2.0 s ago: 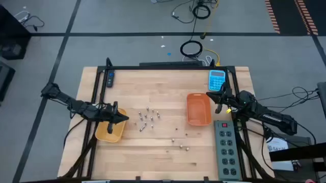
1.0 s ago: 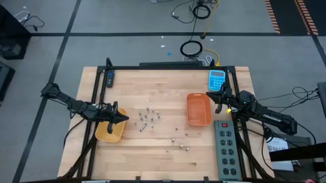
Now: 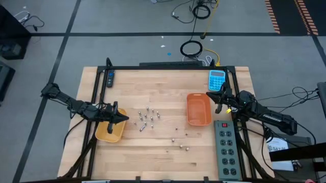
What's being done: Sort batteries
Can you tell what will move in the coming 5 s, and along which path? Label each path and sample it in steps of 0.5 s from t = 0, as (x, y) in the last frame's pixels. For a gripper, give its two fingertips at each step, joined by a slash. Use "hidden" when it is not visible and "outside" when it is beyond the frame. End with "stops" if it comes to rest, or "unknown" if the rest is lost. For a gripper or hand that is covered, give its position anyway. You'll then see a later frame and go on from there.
robot's left gripper: (129, 119)/(129, 119) (129, 119)/(129, 119) (129, 119)/(129, 119) (129, 118)/(129, 118) (129, 112)/(129, 113) (129, 107)/(129, 107) (130, 105)/(130, 106) (134, 110)/(135, 116) (137, 112)/(138, 118) stops
robot's right gripper: (206, 93)/(206, 93) (206, 93)/(206, 93) (207, 92)/(207, 92) (204, 97)/(204, 97) (204, 98)/(204, 96) (206, 95)/(206, 94) (197, 106)/(198, 104) (178, 132)/(178, 129) (181, 152)/(182, 143) (184, 153)/(185, 145) (187, 154)/(188, 146)

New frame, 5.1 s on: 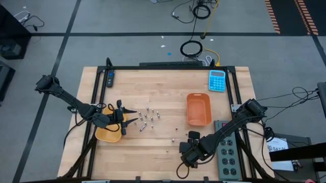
robot's right gripper: (187, 153)/(188, 147) (186, 152)/(186, 148) (186, 153)/(187, 148) (182, 152)/(183, 146) (181, 151)/(181, 150) (179, 139)/(179, 138) (199, 116)/(201, 113) (182, 127)/(184, 121) (173, 138)/(174, 132) (177, 130)/(178, 127) (179, 124)/(181, 119)

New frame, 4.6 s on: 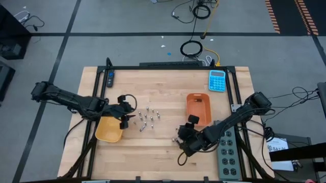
robot's left gripper: (135, 109)/(136, 115) (139, 112)/(139, 117) (139, 109)/(139, 114) (139, 110)/(139, 115) (141, 111)/(140, 116) (140, 110)/(140, 112) (128, 117)/(128, 119) (115, 123)/(116, 125) (115, 119)/(116, 125) (120, 119)/(120, 125) (125, 119)/(126, 124)
robot's right gripper: (179, 129)/(180, 126) (178, 122)/(180, 117) (176, 118)/(178, 114) (176, 118)/(178, 114) (176, 118)/(178, 114) (176, 118)/(178, 114) (177, 119)/(178, 115) stops

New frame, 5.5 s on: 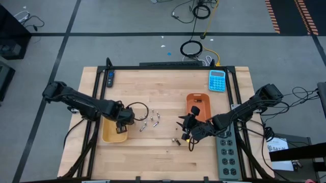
small silver battery: (135, 124) hidden hidden hidden hidden hidden hidden hidden hidden hidden (121, 125)
robot's left gripper: (123, 116)/(124, 121) (135, 120)/(135, 126) (136, 120)/(136, 128) (136, 119)/(136, 126) (136, 121)/(136, 126) (137, 123)/(137, 124) (119, 124)/(119, 125) (118, 124)/(119, 126) (117, 121)/(118, 126) (135, 116)/(135, 121) (139, 115)/(140, 122)

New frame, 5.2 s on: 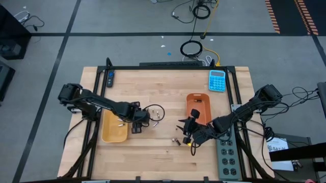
robot's left gripper: (140, 115)/(141, 122) (143, 116)/(143, 123) (141, 118)/(142, 121) (137, 118)/(137, 120) (116, 124)/(116, 125) (111, 124)/(113, 130) (130, 114)/(131, 122) (140, 113)/(140, 121) (144, 113)/(144, 119) (147, 114)/(147, 120) (147, 113)/(147, 118)

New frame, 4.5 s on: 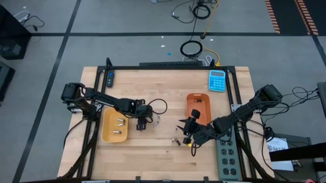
robot's left gripper: (147, 114)/(147, 120) (147, 113)/(147, 118) (145, 115)/(145, 116) (131, 115)/(131, 117) (114, 127)/(115, 129) (111, 129)/(112, 132) (114, 127)/(115, 130) (130, 118)/(130, 121) (142, 106)/(142, 112) (145, 106)/(145, 112) (148, 106)/(148, 111)
robot's right gripper: (177, 125)/(179, 121) (177, 125)/(179, 121) (177, 124)/(179, 120) (176, 126)/(178, 122) (176, 126)/(177, 122) (175, 127)/(177, 122) (175, 127)/(177, 122) (172, 128)/(173, 124) (172, 129)/(173, 125) stops

